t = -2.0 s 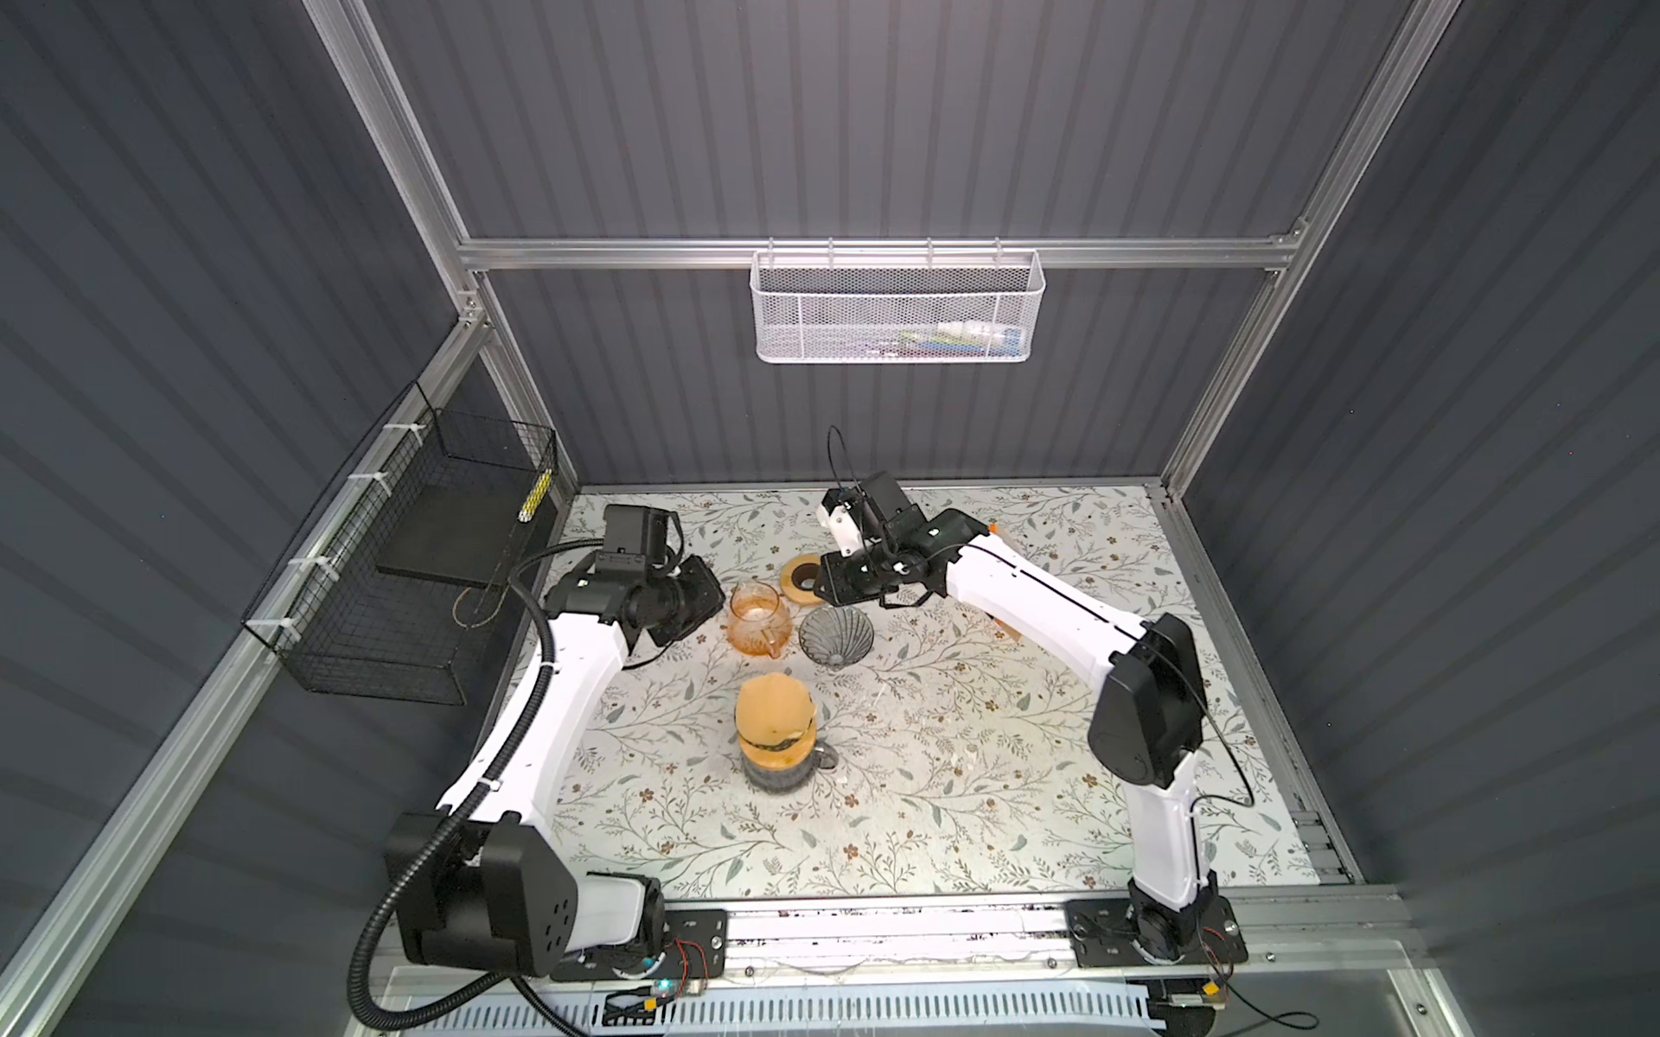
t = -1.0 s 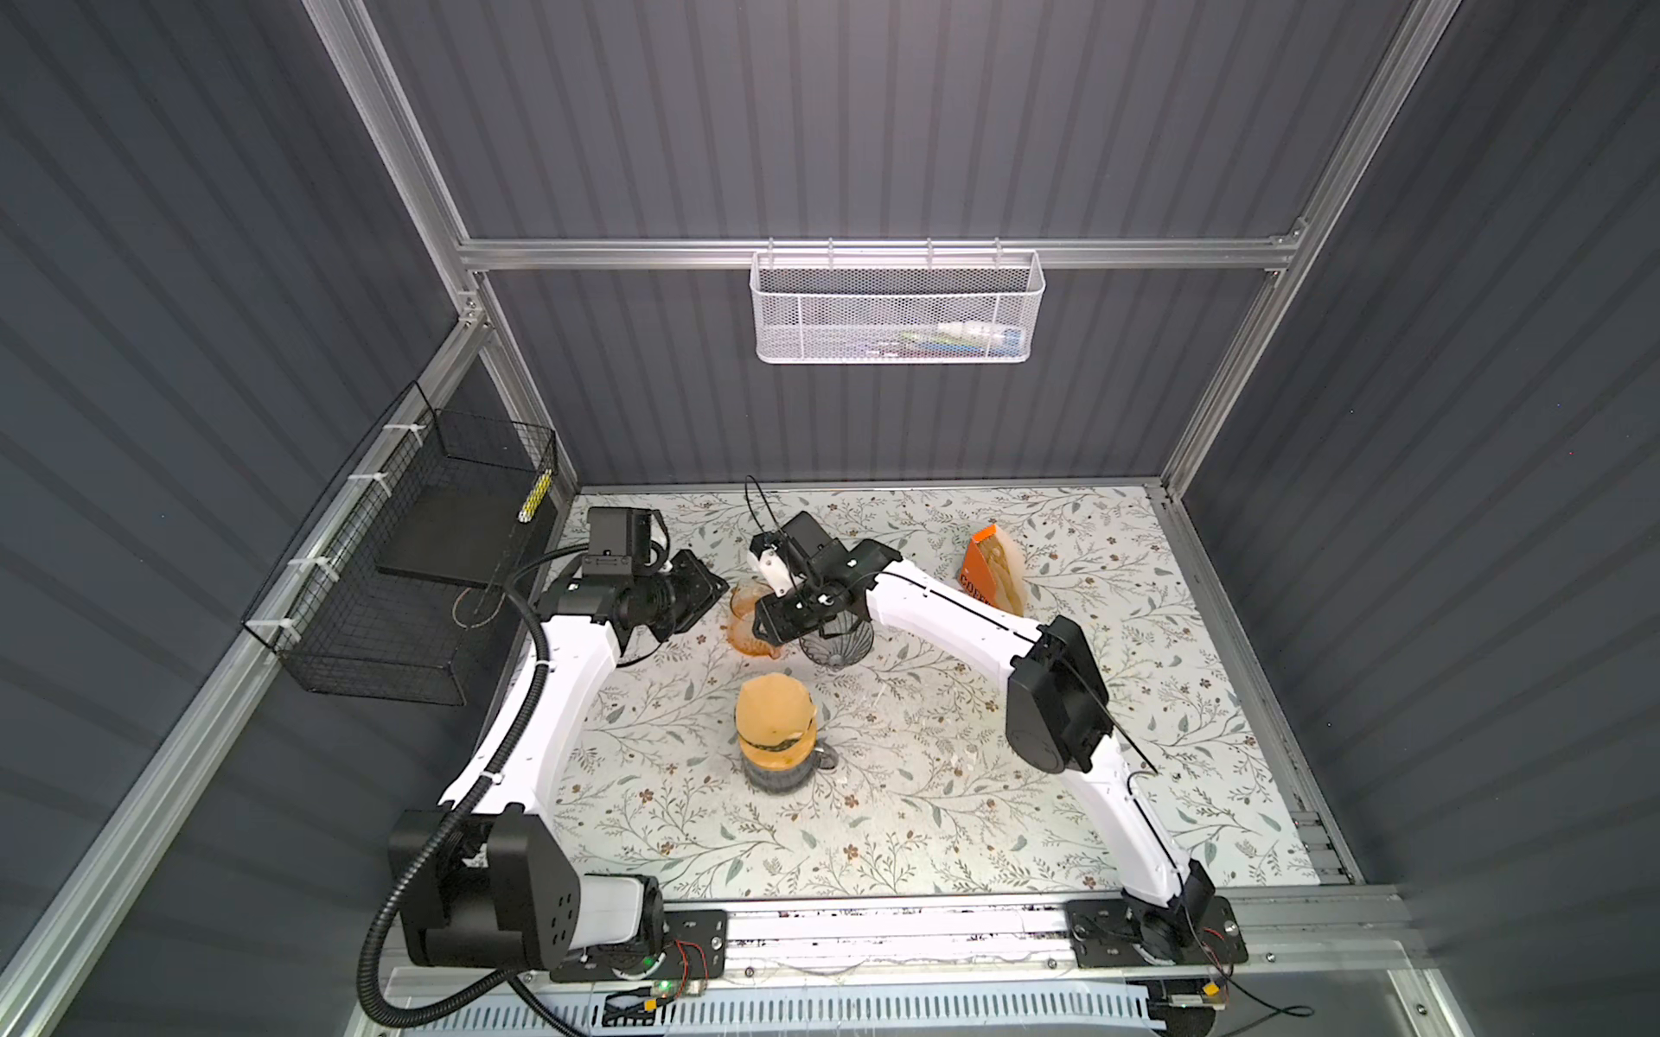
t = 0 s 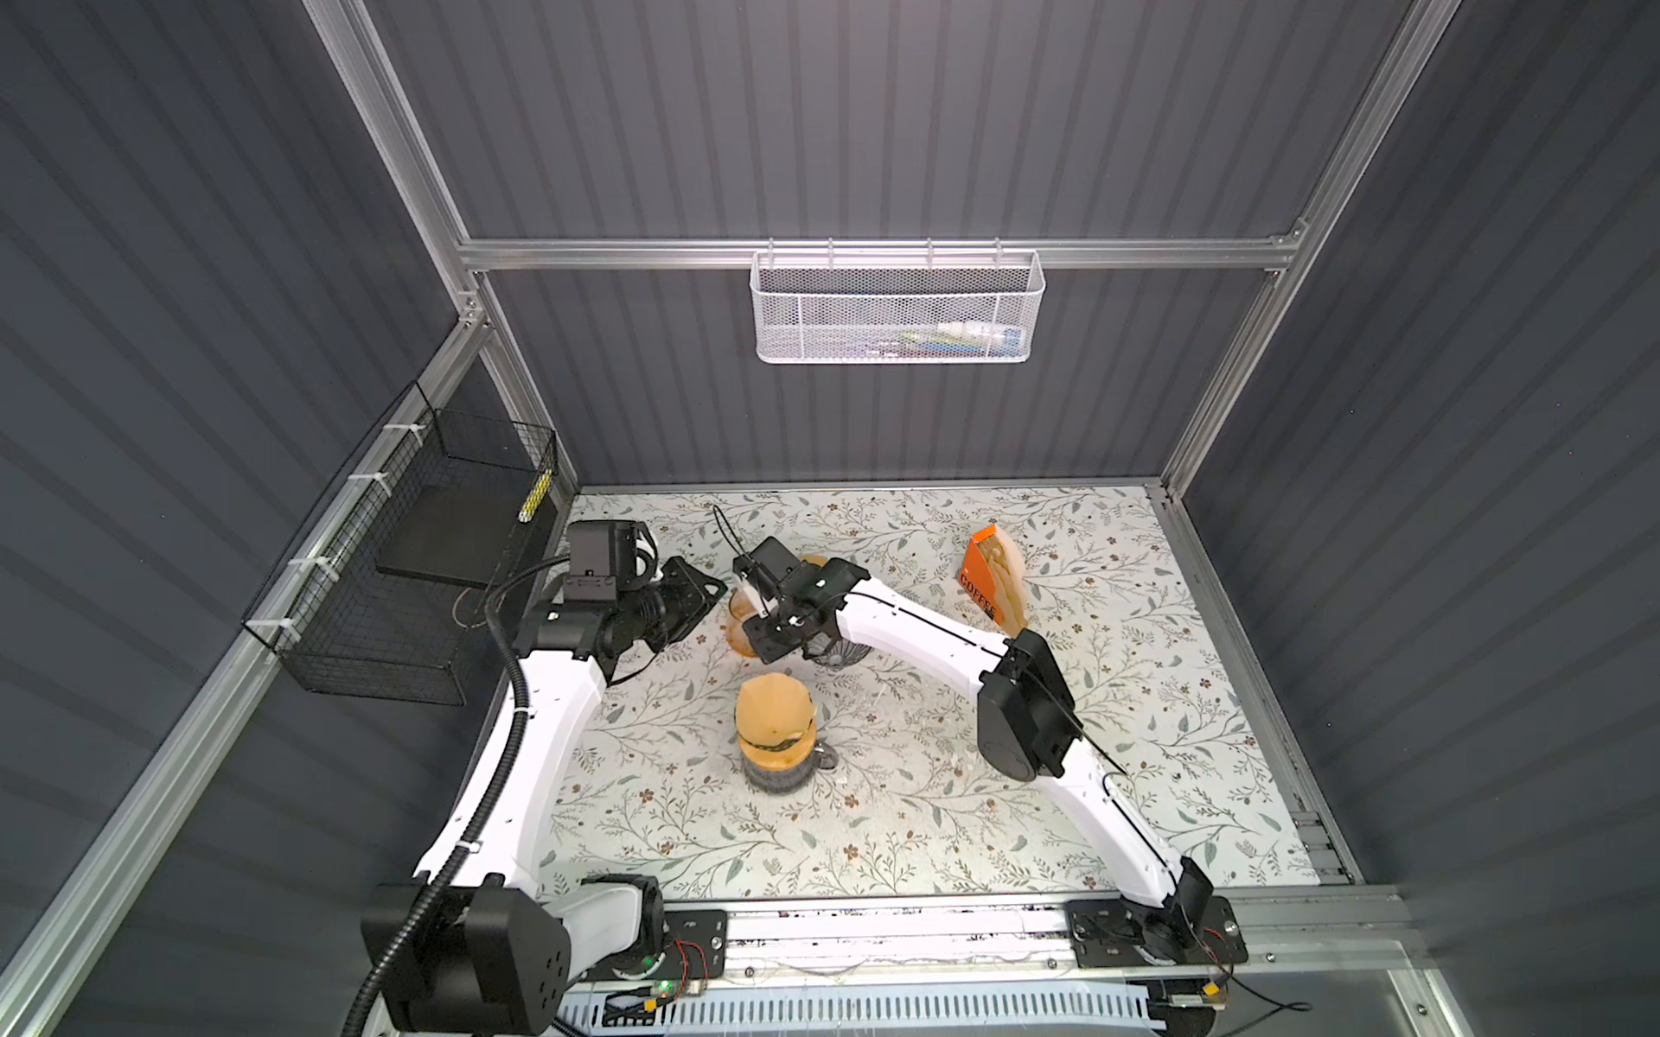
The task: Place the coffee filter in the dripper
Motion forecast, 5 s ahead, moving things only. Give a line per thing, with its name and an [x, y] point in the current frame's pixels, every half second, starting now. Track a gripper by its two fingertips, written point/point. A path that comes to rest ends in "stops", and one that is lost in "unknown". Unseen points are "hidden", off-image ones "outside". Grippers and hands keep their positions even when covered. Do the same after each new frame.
orange glass carafe: [757, 620] [757, 620] [757, 620] [757, 620] [757, 620] [754, 613] [756, 603] [766, 591] [805, 587] [863, 624] [897, 678]
robot's right gripper: [754, 647]/[771, 637] [757, 640]/[772, 631] [752, 656]/[773, 643] [764, 651]/[775, 644] [768, 649]/[774, 644] [768, 637]/[775, 633] [775, 629]/[782, 625] [788, 616]/[796, 612] [821, 610]/[829, 606] [901, 645]/[909, 641] [926, 735]/[933, 729]

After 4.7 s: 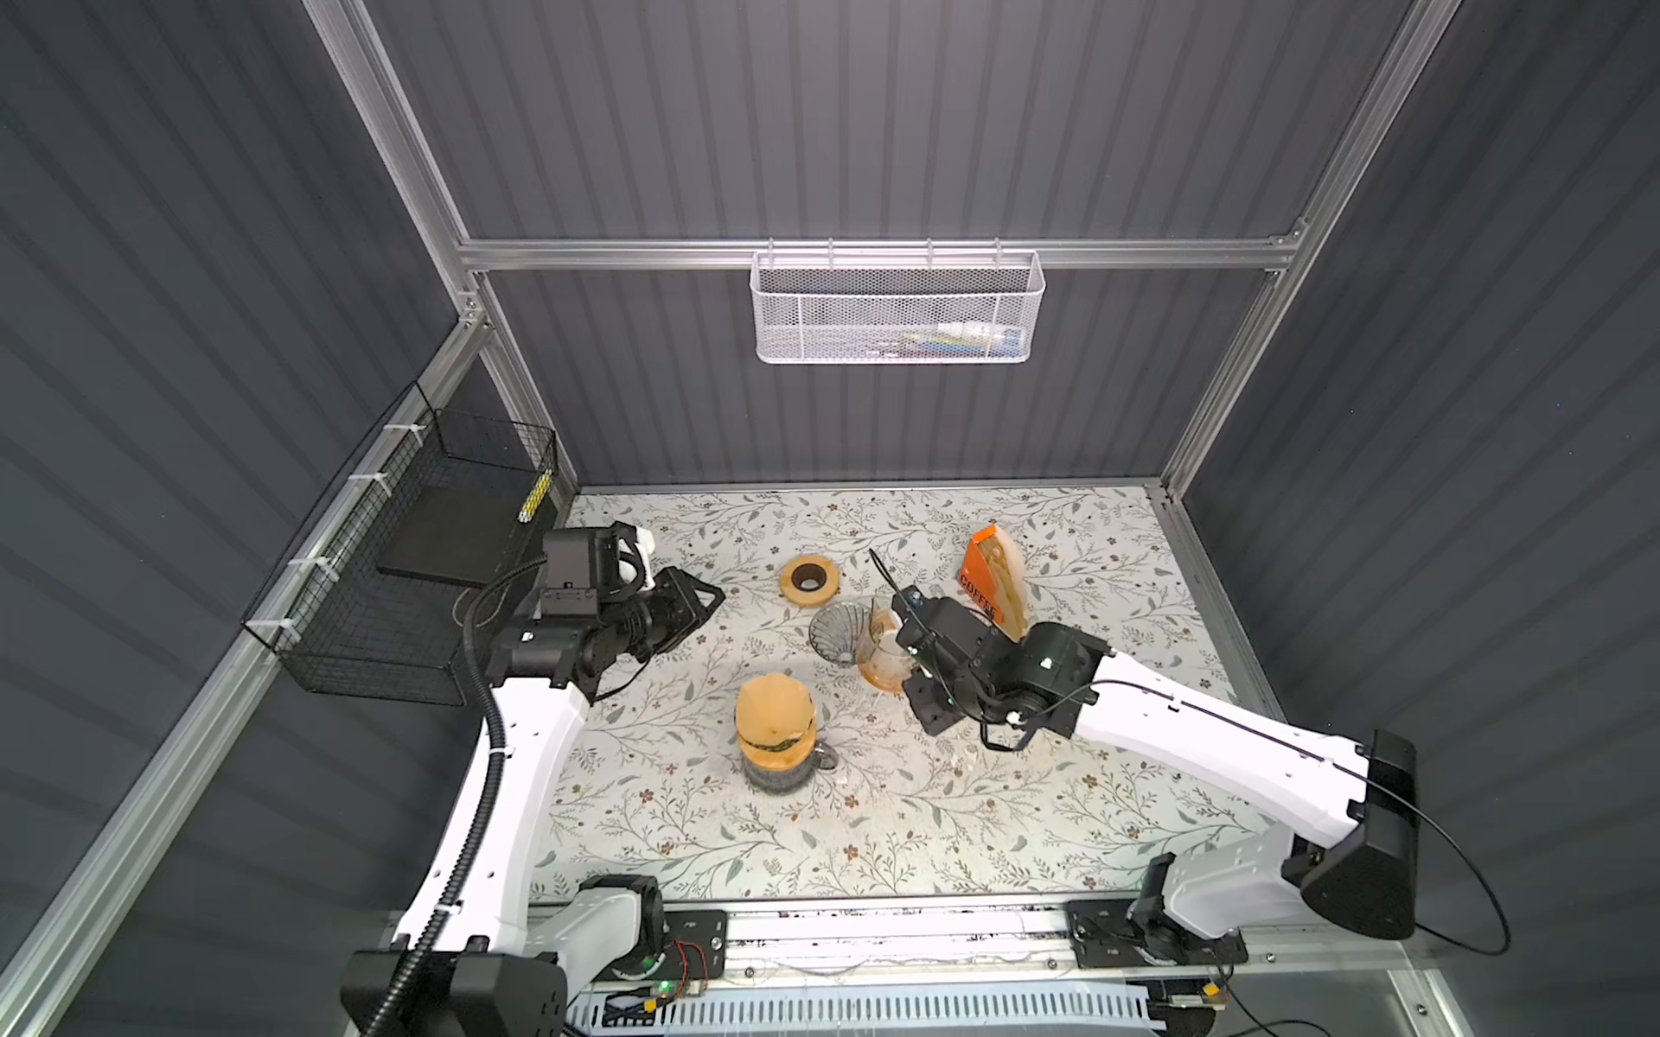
orange glass carafe: [892, 653] [902, 699] [912, 744] [913, 773] stops
robot's left gripper: [704, 605]/[720, 592] [704, 611]/[720, 599] [698, 617]/[716, 605] [696, 621]/[713, 609] [693, 621]/[711, 609] [689, 632]/[709, 619] [709, 623]/[729, 611] [738, 599]/[764, 588] [752, 576]/[779, 568] [767, 574]/[793, 569] [775, 571]/[800, 567]
robot's right gripper: [919, 685]/[927, 681] [937, 759]/[945, 754] [944, 791]/[951, 786] [936, 802]/[943, 797] [931, 805]/[942, 797] [934, 801]/[955, 787] [923, 690]/[950, 683] [907, 640]/[933, 636] [903, 621]/[928, 620] stops

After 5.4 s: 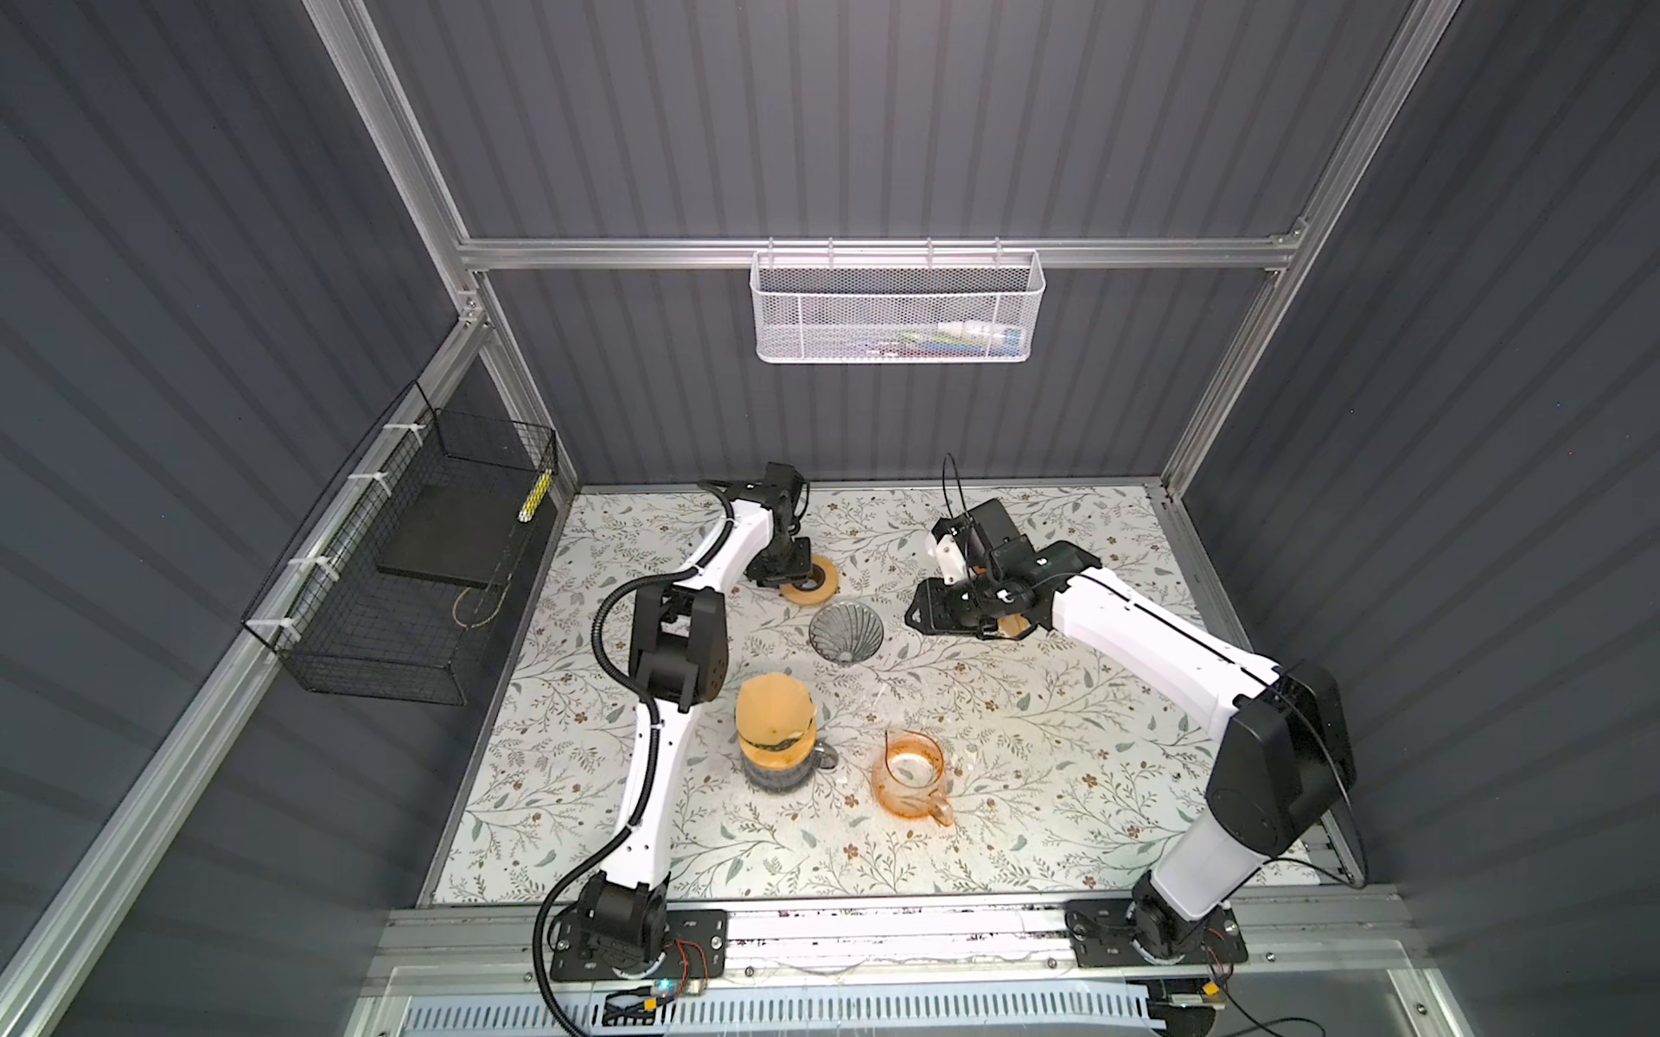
wooden ring holder: [809, 578] [809, 581] [806, 539] [829, 539] [885, 618] [924, 692] [927, 730] [924, 745] stops
robot's left gripper: [775, 576]/[795, 574] [776, 576]/[792, 575] [769, 523]/[787, 520] [792, 530]/[812, 528] [846, 610]/[868, 612] [891, 680]/[913, 685] [891, 720]/[913, 725] [889, 731]/[910, 735] stops
robot's right gripper: [907, 620]/[930, 621] [907, 619]/[930, 620] [919, 611]/[942, 613] [941, 602]/[966, 604] [978, 623]/[1005, 625] [1002, 646]/[1032, 649] [1006, 652]/[1035, 656] stops

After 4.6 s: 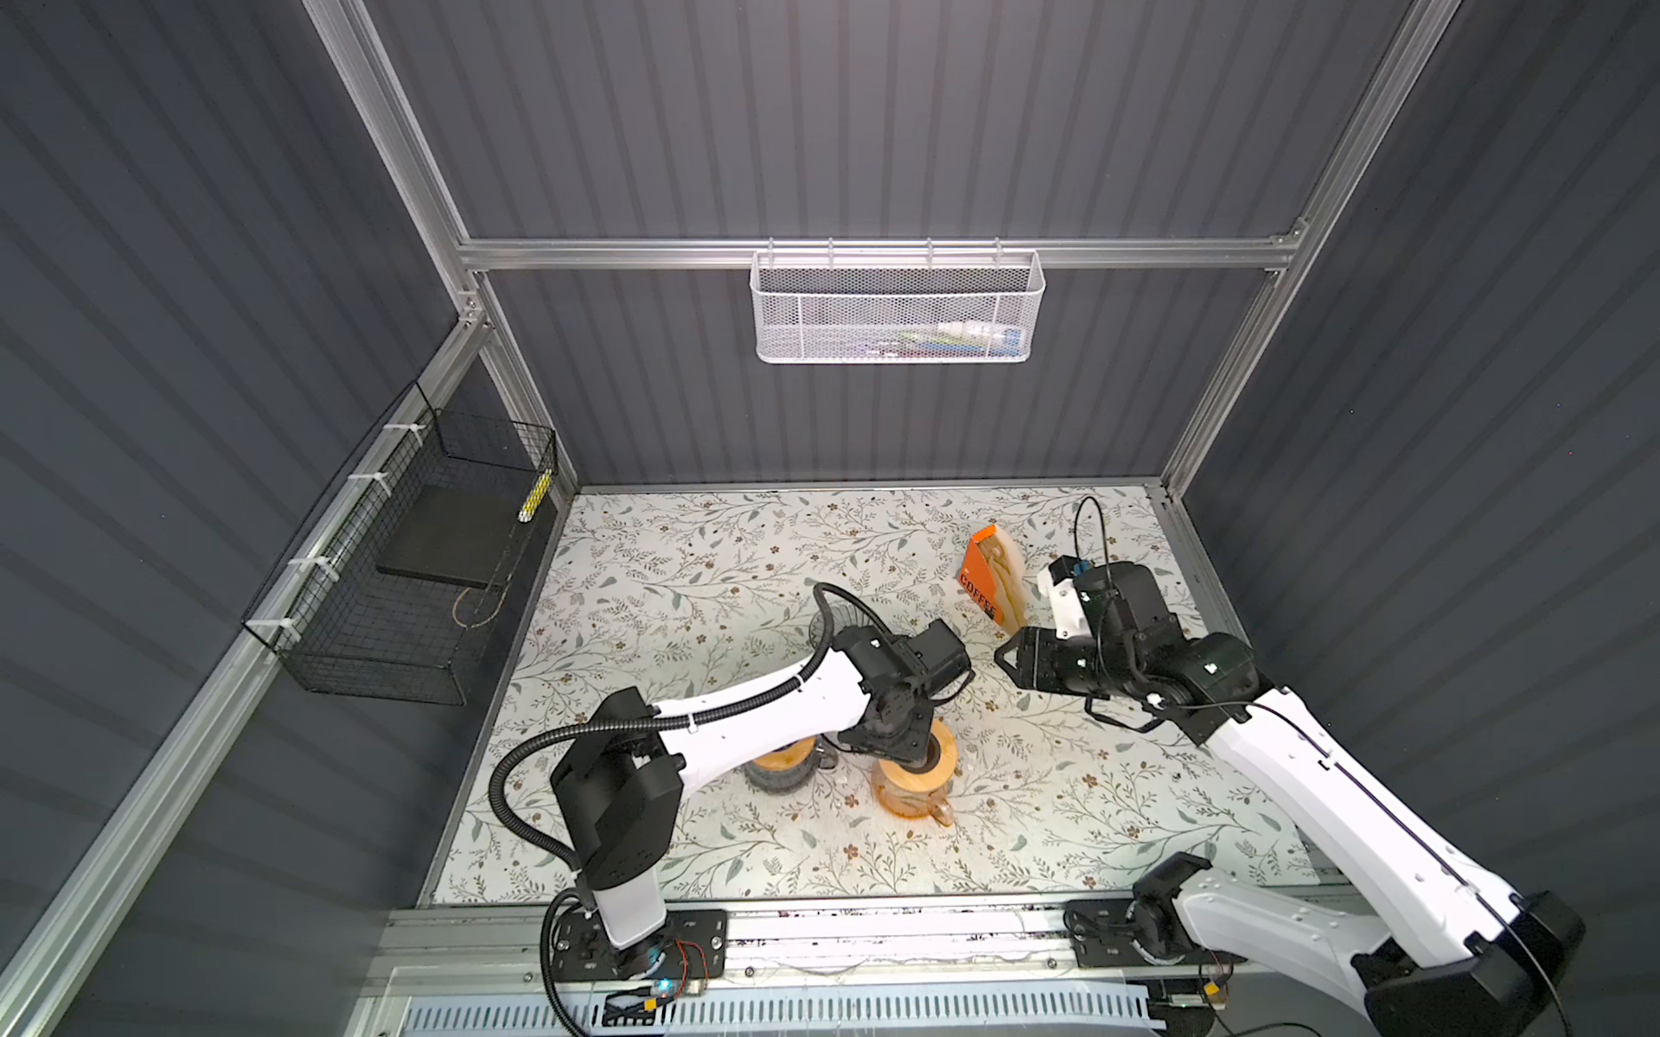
robot's left gripper: [882, 740]/[904, 745] [881, 740]/[903, 745] [881, 740]/[903, 745] [885, 734]/[910, 741] [875, 720]/[901, 727] [849, 648]/[878, 650] [818, 581]/[847, 579] [792, 563]/[817, 557] [783, 573]/[808, 568] stops
robot's right gripper: [997, 656]/[1026, 660] [996, 656]/[1025, 661] [995, 657]/[1024, 661] [994, 658]/[1023, 662] [992, 654]/[1020, 659] [972, 628]/[999, 633] [933, 622]/[959, 624] [884, 626]/[910, 626] [872, 636]/[896, 636] [864, 637]/[884, 637] [866, 638]/[878, 638]

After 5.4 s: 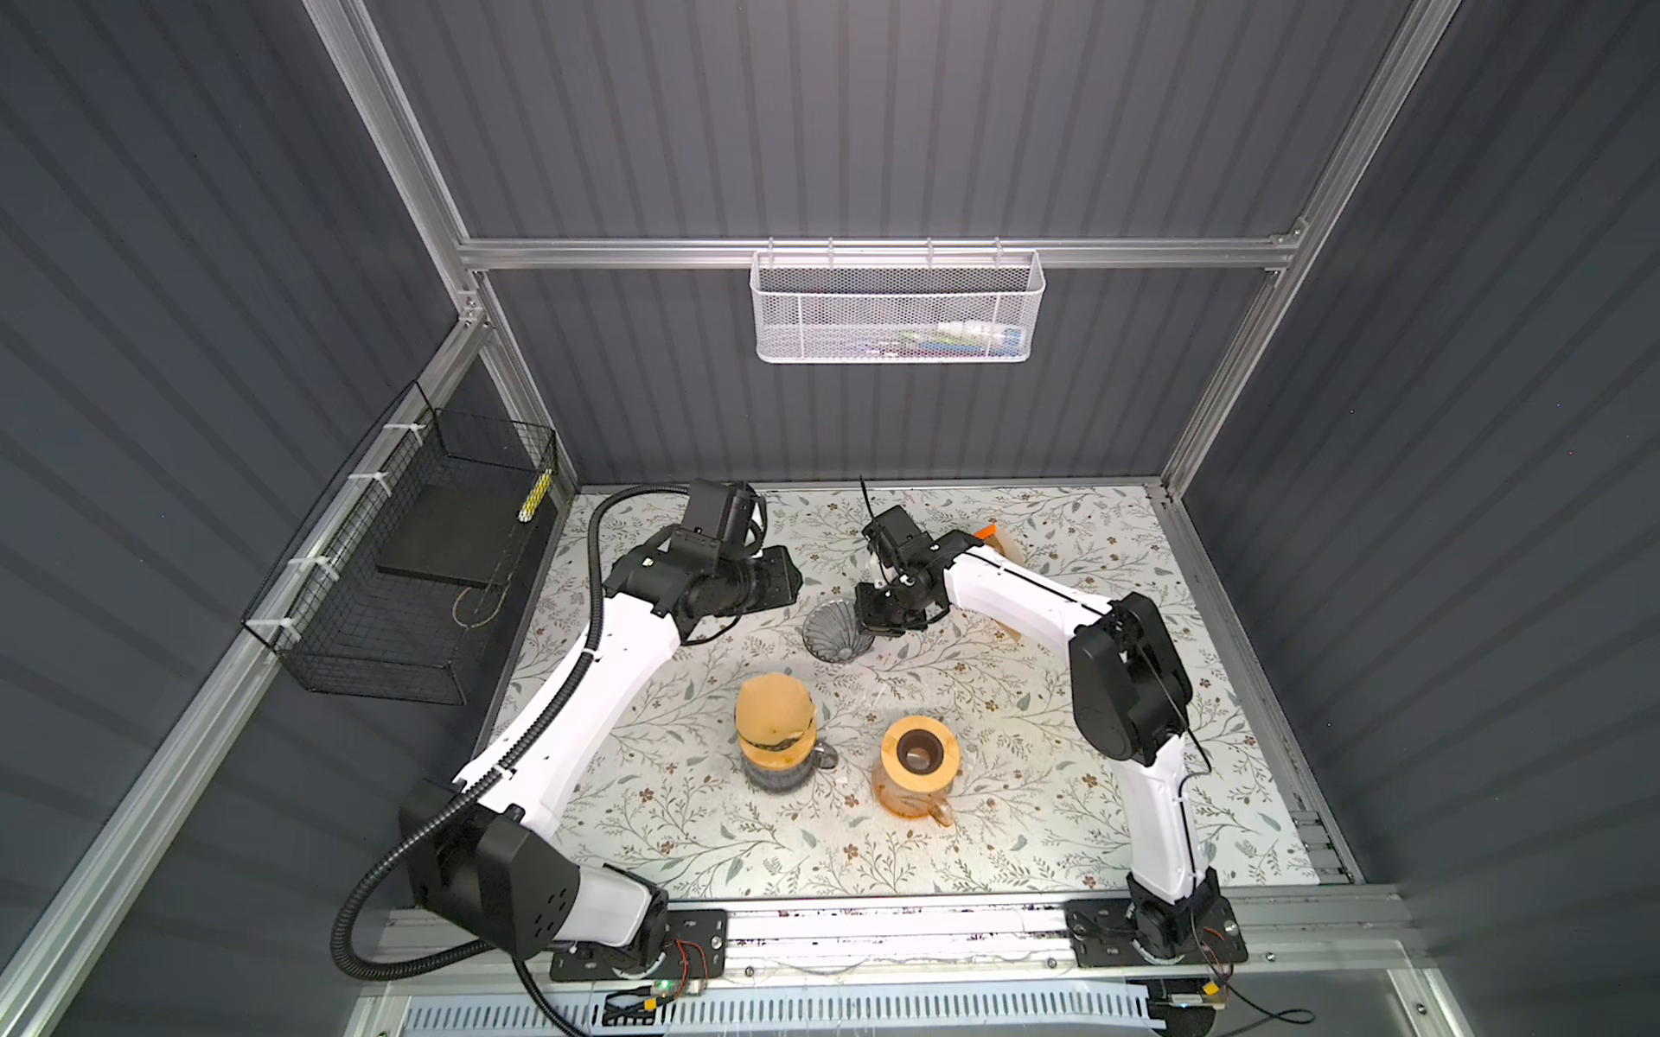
ribbed glass dripper: [838, 630] [846, 615] [888, 624] [931, 673] [934, 697] [928, 713] [921, 727] stops
robot's left gripper: [773, 580]/[797, 576] [768, 590]/[790, 586] [778, 616]/[797, 612] [826, 650]/[844, 648] [850, 681]/[866, 681] [851, 691]/[867, 691] [847, 698]/[861, 698] [847, 704]/[860, 705] [857, 720]/[871, 722] [862, 728]/[874, 731] [867, 728]/[871, 729]
robot's right gripper: [861, 631]/[864, 631] [869, 620]/[872, 620] [912, 617]/[916, 618] [963, 677]/[966, 678] [961, 713]/[965, 713] [955, 725]/[958, 725] [949, 724]/[952, 724] [941, 730]/[944, 730] stops

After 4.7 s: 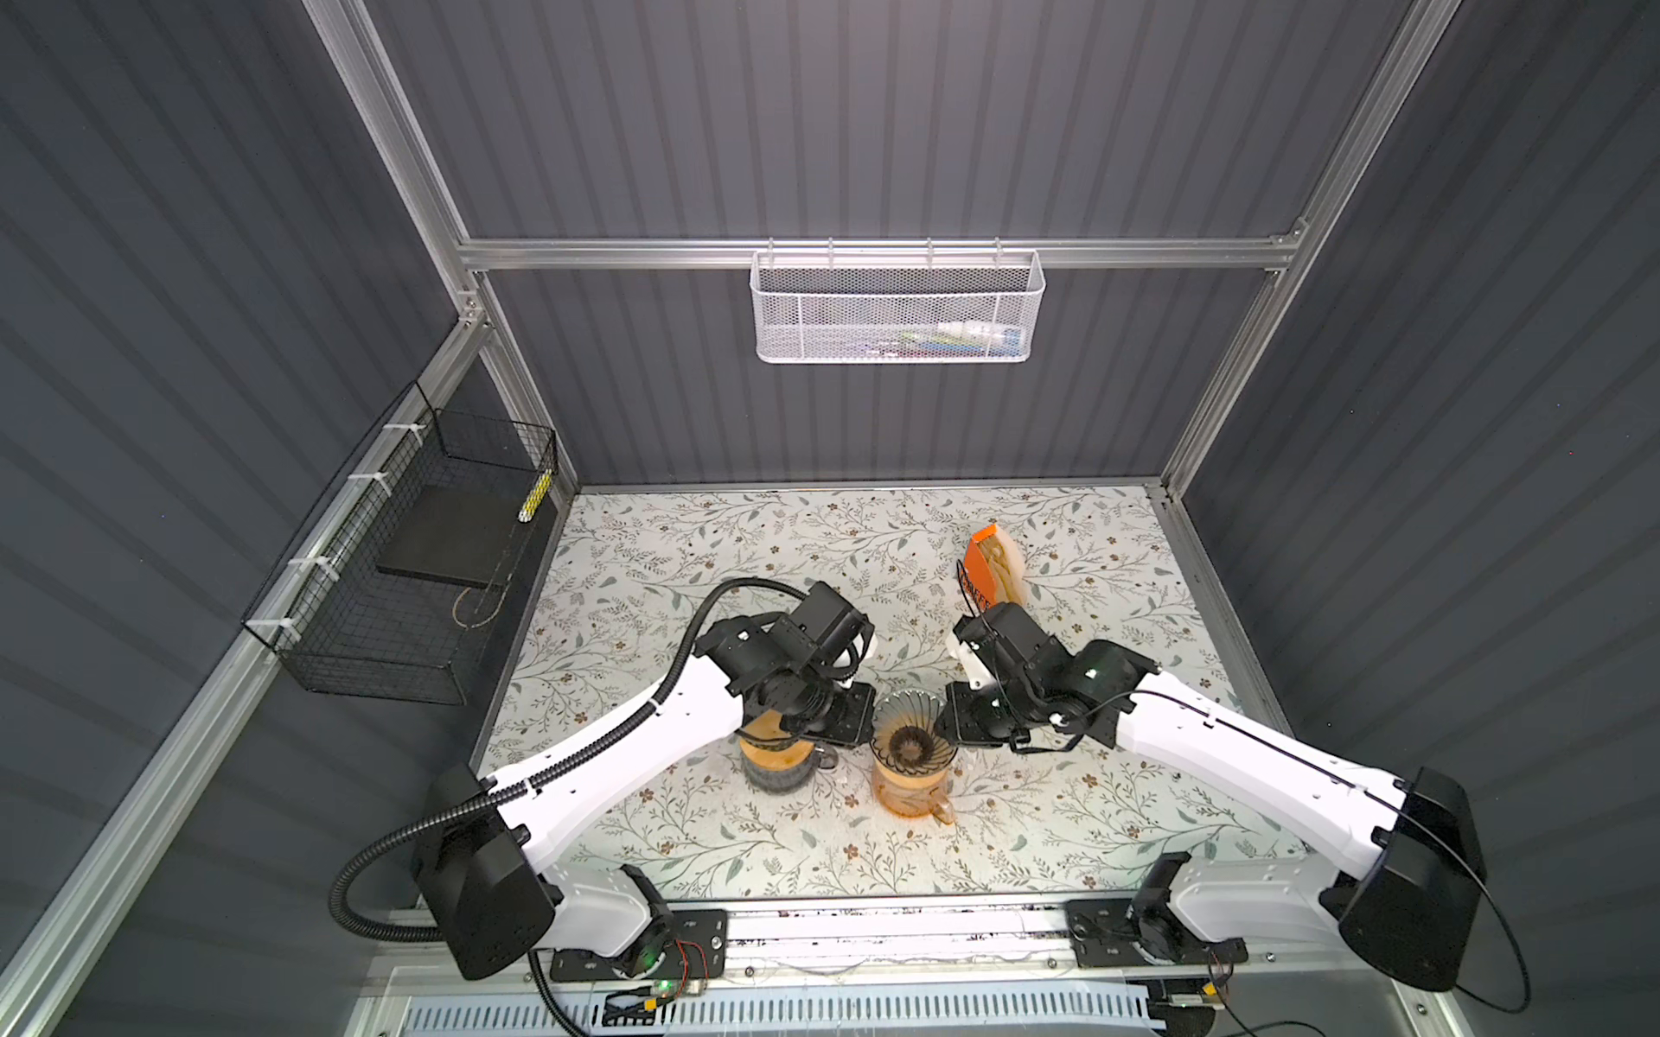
robot's left gripper: [863, 731]/[872, 732] [869, 727]/[870, 728] [870, 729]/[871, 729] [873, 729]/[873, 729] [873, 730]/[873, 730] [874, 729]/[874, 729] [877, 729]/[877, 729] [877, 729]/[877, 729] [886, 727]/[889, 727] [885, 706]/[893, 708] [876, 677]/[886, 678]
robot's right gripper: [938, 730]/[941, 730] [937, 730]/[940, 730] [938, 731]/[941, 731] [938, 731]/[941, 731] [937, 730]/[941, 730] [939, 729]/[943, 729] [943, 729]/[947, 730] [943, 729]/[946, 730] [944, 735]/[959, 735] [945, 716]/[968, 717] [986, 678]/[1007, 681]

